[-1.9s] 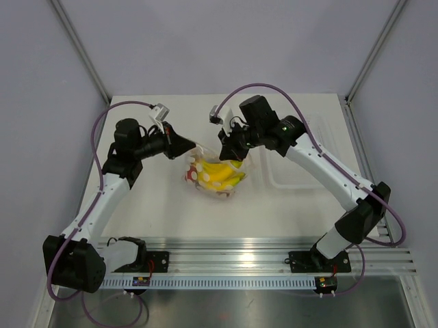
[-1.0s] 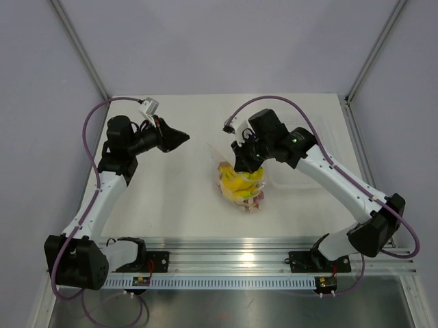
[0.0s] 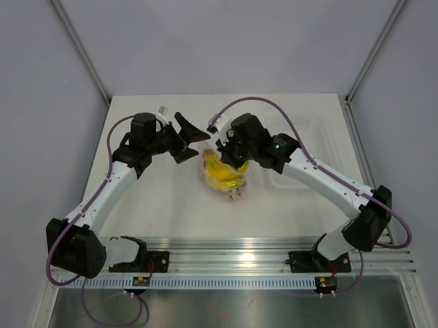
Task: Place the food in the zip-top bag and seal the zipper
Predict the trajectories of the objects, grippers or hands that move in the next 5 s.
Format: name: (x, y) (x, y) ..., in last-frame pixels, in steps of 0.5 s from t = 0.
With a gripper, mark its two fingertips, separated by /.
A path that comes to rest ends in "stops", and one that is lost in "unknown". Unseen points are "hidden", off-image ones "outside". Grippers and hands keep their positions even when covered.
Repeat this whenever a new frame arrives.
clear dotted zip-top bag: (224, 172) (222, 173) (219, 173) (217, 169) (213, 160) (207, 153) (207, 165) (210, 165) (212, 165) (214, 165) (209, 159)
yellow banana bunch: (224, 171) (220, 172) (216, 173) (215, 170) (212, 165) (207, 163) (205, 169) (207, 169) (210, 169) (212, 166) (207, 159)
red fruit cluster with leaves: (229, 187) (228, 185) (226, 180) (221, 170) (214, 152) (204, 126) hidden hidden hidden (214, 179) (213, 179)
robot's left gripper: (198, 152)/(209, 136) (206, 152)/(211, 144) (209, 148)/(209, 148) (208, 149)/(208, 149) (207, 149)/(207, 149) (207, 150)/(207, 150) (206, 147)/(206, 147) (206, 148)/(206, 148) (206, 148)/(206, 148) (196, 141)/(210, 131) (183, 168)/(197, 168)
robot's right gripper: (224, 158)/(224, 158) (215, 159)/(215, 159) (222, 147)/(222, 147) (222, 180)/(222, 180) (220, 179)/(220, 179) (217, 177)/(217, 177) (219, 172)/(223, 171) (213, 173)/(223, 167) (206, 170)/(214, 164) (216, 165)/(216, 165) (207, 149)/(207, 149)

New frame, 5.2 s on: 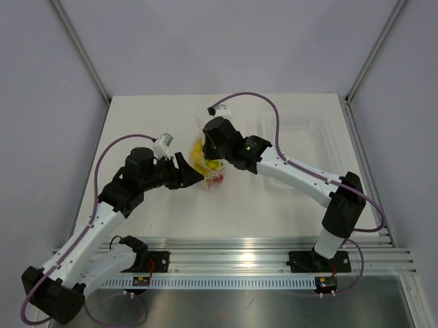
clear dotted zip-top bag: (207, 159) (211, 163) (212, 164) (214, 166) (217, 168) (219, 170) (219, 170) stops
yellow banana bunch: (205, 157) (209, 161) (210, 161) (213, 160) (217, 160) (220, 159) stops
robot's left gripper: (193, 177)/(203, 176) (203, 171)/(212, 170) (203, 169)/(213, 166) (211, 165)/(211, 165) (215, 151)/(215, 151) (219, 152)/(219, 152) (221, 153)/(221, 153) stops
robot's right gripper: (205, 149)/(205, 149) (209, 151)/(209, 151) (210, 153)/(210, 153) (212, 151)/(212, 151) (219, 140)/(219, 140) (220, 152)/(220, 152) (223, 155)/(223, 155) (222, 149)/(226, 148) (224, 151)/(228, 150) (225, 153)/(227, 153) (221, 163)/(221, 163)

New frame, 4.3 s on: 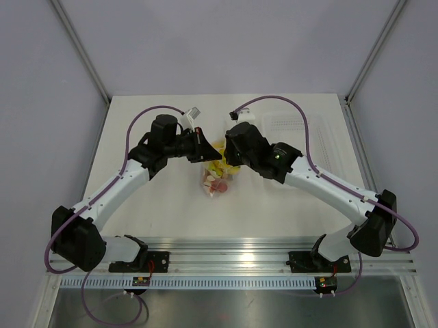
clear dotted zip-top bag: (220, 167) (220, 167) (220, 166) (220, 165) (221, 165) (220, 166) (221, 165) (203, 179) (187, 190) (187, 190) (183, 185)
yellow banana bunch: (222, 159) (221, 159) (221, 160) (221, 160) (222, 160) (221, 161) (221, 163) (199, 179) (182, 193) (182, 193) (181, 188)
red fruit cluster with leaves: (216, 183) (216, 183) (215, 183) (215, 182) (216, 184) (216, 184) (226, 183) (215, 182) (207, 180) (206, 180) (199, 174)
robot's left gripper: (222, 156)/(222, 156) (221, 156)/(221, 156) (220, 156)/(220, 156) (223, 154)/(223, 154) (224, 156)/(224, 156) (220, 159)/(227, 158) (179, 149)/(193, 145) (187, 149)/(199, 136) (154, 152)/(167, 139) (132, 172)/(147, 155) (132, 191)/(147, 173)
robot's right gripper: (226, 153)/(229, 153) (222, 158)/(222, 158) (220, 166)/(220, 166) (227, 158)/(230, 158) (231, 144)/(249, 145) (228, 139)/(228, 139) (220, 140)/(220, 140) (209, 139)/(209, 139) (219, 173)/(221, 172) (217, 200)/(222, 200) (201, 192)/(208, 191)

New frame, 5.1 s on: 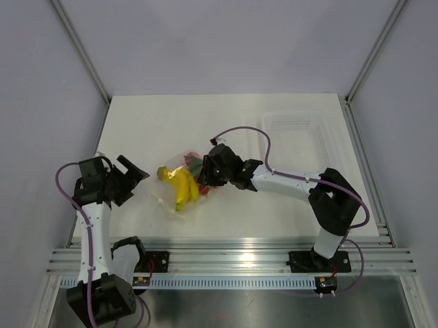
clear dotted zip-top bag: (182, 183) (186, 179) (191, 174) (191, 174) (191, 174) (189, 169) (188, 168) (188, 169) (190, 168) stops
yellow banana bunch: (181, 186) (186, 182) (192, 179) (192, 179) (193, 179) (192, 171) (192, 168) stops
red fruit cluster with leaves: (197, 172) (192, 164) (188, 155) (188, 155) (188, 155) (175, 165) (169, 173) stops
robot's left gripper: (132, 193)/(147, 175) (154, 214)/(164, 195) (165, 213)/(172, 196) (175, 206)/(180, 191) (181, 199)/(184, 190) (181, 166)/(181, 166) (181, 157)/(181, 157) (182, 155)/(182, 155) stops
robot's right gripper: (199, 181)/(206, 181) (203, 161)/(210, 162) (218, 164)/(231, 164) (222, 168)/(235, 168) (216, 179)/(229, 175) (208, 182)/(216, 172) (193, 159)/(201, 147) (197, 162)/(200, 151) (196, 171)/(195, 159) (194, 161)/(194, 155) (196, 163)/(195, 155)

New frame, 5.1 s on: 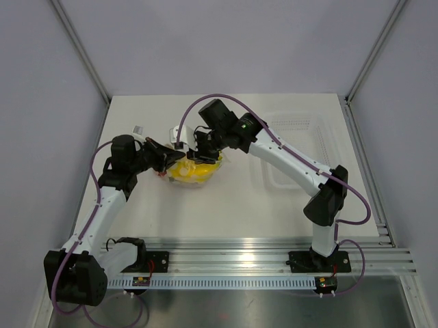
clear dotted zip-top bag: (192, 167) (192, 167) (193, 167) (192, 167) (192, 167) (192, 165) (192, 165) (188, 163) (186, 164) (184, 164) (183, 161)
yellow banana bunch: (194, 167) (194, 167) (195, 167) (194, 167) (194, 167) (194, 165) (194, 165) (189, 164) (188, 164) (185, 164) (184, 161)
robot's left gripper: (184, 153)/(184, 153) (184, 153)/(184, 153) (185, 153)/(185, 153) (185, 153)/(185, 153) (185, 153)/(185, 153) (185, 152)/(185, 152) (184, 152)/(184, 152) (180, 150)/(180, 150) (177, 149)/(177, 149) (174, 148)/(174, 148) (171, 147)/(171, 147)
robot's right gripper: (196, 163)/(195, 154) (198, 162)/(197, 151) (196, 162)/(195, 157) (196, 162)/(196, 156) (198, 158)/(197, 153) (197, 158)/(197, 154) (198, 157)/(198, 157) (200, 157)/(200, 157) (206, 156)/(206, 156) (210, 159)/(210, 159) (213, 160)/(213, 160)

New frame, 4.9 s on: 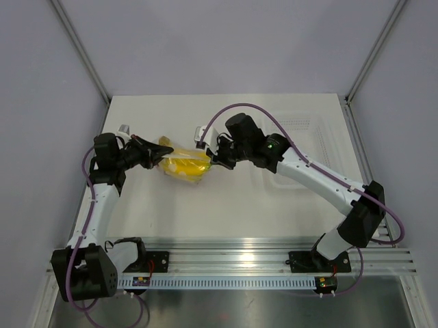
clear dotted zip-top bag: (183, 161) (182, 158) (175, 155) (170, 152) (167, 149) (167, 148) (183, 148) (210, 146) (209, 159) (208, 162) (207, 162)
yellow banana bunch: (184, 161) (183, 158) (177, 153) (172, 151) (170, 150) (171, 148) (187, 148) (213, 150) (208, 164) (206, 167) (206, 167)
red fruit cluster with leaves: hidden hidden (158, 163) (156, 161) hidden (156, 156) (176, 148) (211, 135) (220, 144) stops
robot's left gripper: (171, 148)/(171, 148) (167, 143)/(167, 143) (167, 142)/(167, 142) (157, 135)/(157, 135) (158, 135)/(158, 135) (160, 133)/(160, 133) (188, 116)/(188, 116) (201, 141)/(204, 128) (166, 149)/(182, 144) (143, 171)/(164, 167) (145, 175)/(166, 170)
robot's right gripper: (212, 161)/(212, 161) (220, 163)/(220, 163) (223, 162)/(223, 162) (236, 175)/(236, 175) (229, 172)/(238, 158) (199, 145)/(212, 126) (213, 135)/(232, 120) (233, 139)/(256, 129) (244, 148)/(268, 143) (265, 166)/(291, 169) (271, 170)/(296, 173)

